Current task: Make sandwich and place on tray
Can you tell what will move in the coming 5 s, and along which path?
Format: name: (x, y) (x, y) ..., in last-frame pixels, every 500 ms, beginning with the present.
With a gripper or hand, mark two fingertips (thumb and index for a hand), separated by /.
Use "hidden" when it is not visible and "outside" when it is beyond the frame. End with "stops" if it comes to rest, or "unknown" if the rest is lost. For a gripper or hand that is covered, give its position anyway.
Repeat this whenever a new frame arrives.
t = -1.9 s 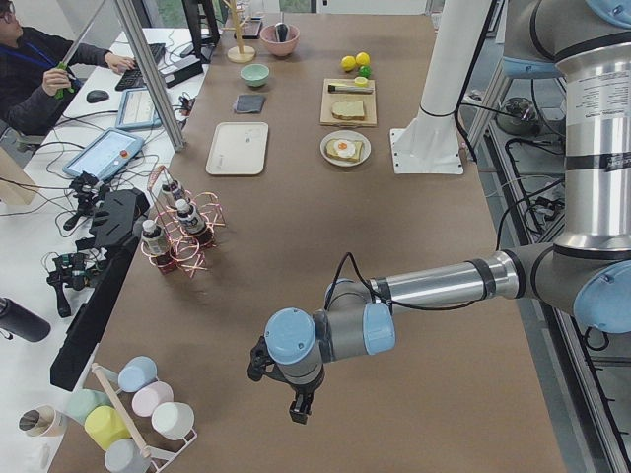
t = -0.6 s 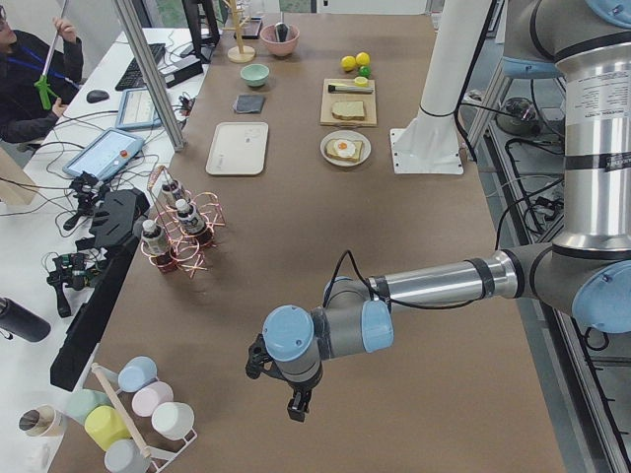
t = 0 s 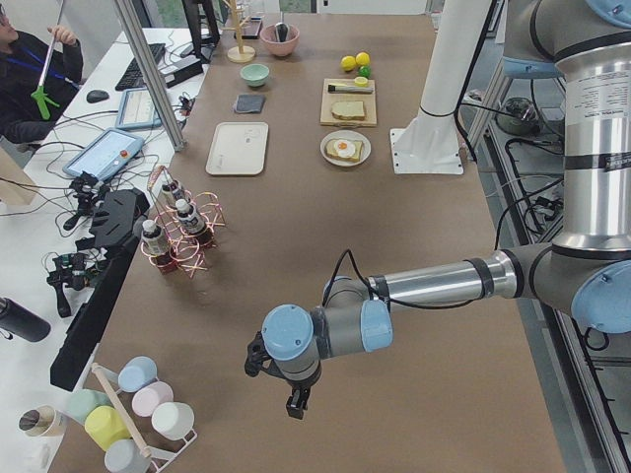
green-handled reacher stick: (52, 49) (52, 43) (55, 45) (57, 47) (55, 45) (54, 44) (57, 45) (62, 46) (63, 39) (57, 38) (49, 39)
hand on the right: (54, 35)/(48, 29) (53, 32)/(45, 25) (51, 32)/(46, 19) (50, 32)/(47, 14) (48, 31)/(45, 13) (47, 30)/(44, 12) (46, 31)/(42, 13) (46, 34)/(40, 16) stops
robot's left gripper: (303, 406)/(315, 367) (299, 401)/(311, 363) (289, 394)/(303, 356) (270, 363)/(285, 327) (236, 313)/(259, 284) (237, 270)/(258, 245) (261, 232)/(276, 208) (292, 200)/(302, 176) (315, 180)/(321, 157) (330, 166)/(334, 144) (330, 164)/(335, 142)
robot's right gripper: (325, 7)/outside (325, 7)/outside (327, 8)/(325, 0) (324, 7)/outside (314, 4)/outside (309, 18)/(305, 10) (308, 45)/(306, 38) (319, 65)/(319, 60) (331, 84)/(331, 79) (342, 96)/(342, 90) (350, 99)/(349, 93)

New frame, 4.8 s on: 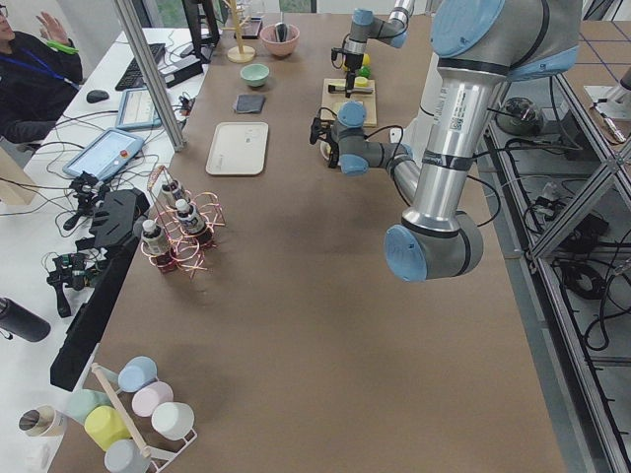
green-handled reacher stick: (53, 41) (43, 36) (40, 37) (37, 39) (35, 41) (44, 37) (56, 32) (65, 29) (45, 40) (50, 41) (56, 41)
robot's right gripper: (347, 98)/(346, 93) (352, 100)/(351, 94) (354, 103)/(353, 100) (357, 106)/(356, 102) (357, 106)/(357, 105) (354, 100)/(354, 100) (352, 95)/(352, 95) (350, 101)/(349, 101) (353, 120)/(353, 120) (359, 131)/(359, 131) (358, 133)/(358, 132)

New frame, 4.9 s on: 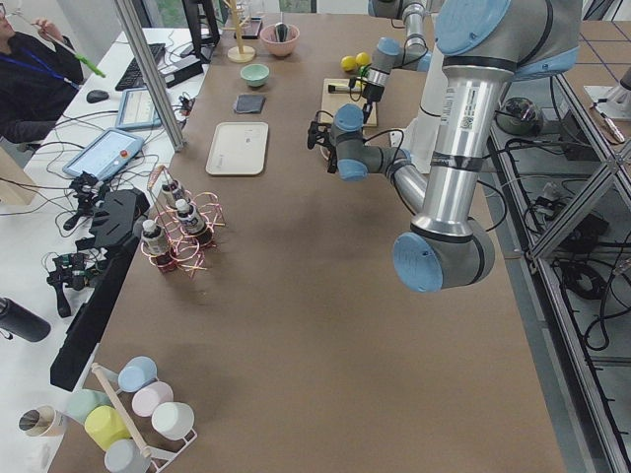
plain bread slice: hidden hidden hidden (344, 145) (344, 145) (344, 145) (344, 145) (344, 145) (343, 144) (340, 143) (332, 140)
round white plate: (345, 148) (345, 148) (345, 148) (345, 148) (345, 148) (345, 148) (345, 148) (345, 148) (344, 147) (341, 146) (333, 143)
bread slice with fried egg: (344, 149) (344, 149) (344, 149) (344, 149) (344, 149) (344, 149) (344, 149) (344, 149) (343, 148) (340, 147) (332, 144)
green-handled reacher stick: (57, 41) (48, 38) (40, 35) (39, 36) (52, 45) (45, 43) (37, 42) (35, 42) (38, 42) (53, 41) (64, 39)
robot's left gripper: (330, 169)/(334, 146) (330, 169)/(334, 146) (331, 168)/(335, 145) (337, 167)/(340, 145) (339, 165)/(342, 144) (345, 167)/(348, 146) (345, 171)/(346, 156) (342, 167)/(343, 159) (341, 168)/(342, 161) (341, 165)/(341, 165) (331, 162)/(331, 161)
robot's right gripper: (358, 133)/(358, 132) (352, 129)/(352, 127) (328, 105)/(330, 101) (308, 73)/(309, 65) (308, 32)/(305, 21) (318, 7)/outside stops

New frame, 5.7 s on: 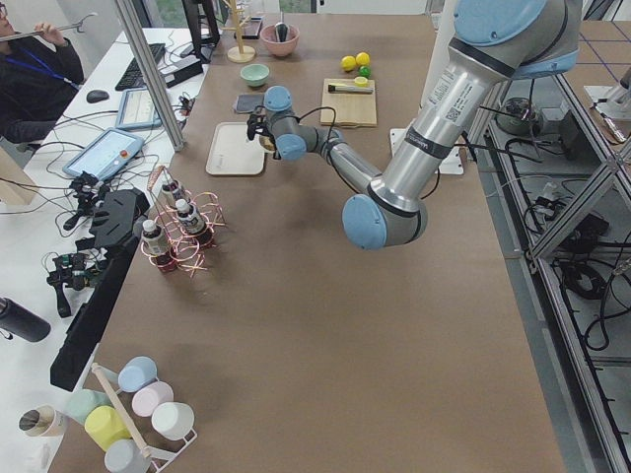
plain bread slice: (280, 135) (259, 134) (239, 133) (233, 136) (236, 142) stops
round white plate: (281, 139) (259, 138) (237, 137) (230, 141) (233, 148) stops
bread slice with fried egg: (280, 140) (259, 139) (237, 138) (230, 142) (233, 149) stops
green-handled reacher stick: (30, 34) (44, 39) (58, 43) (64, 43) (67, 42) (57, 39) (44, 37) (34, 34) (42, 34) (51, 34) (53, 39)
robot's left gripper: (280, 157)/(280, 156) (241, 156)/(241, 155) (227, 152)/(227, 152) (224, 155)/(227, 147) (234, 160)/(241, 140) (258, 164)/(265, 143) (280, 198)/(287, 175) (275, 252)/(288, 225) (280, 323)/(296, 291) (309, 374)/(321, 336) (320, 384)/(329, 345)

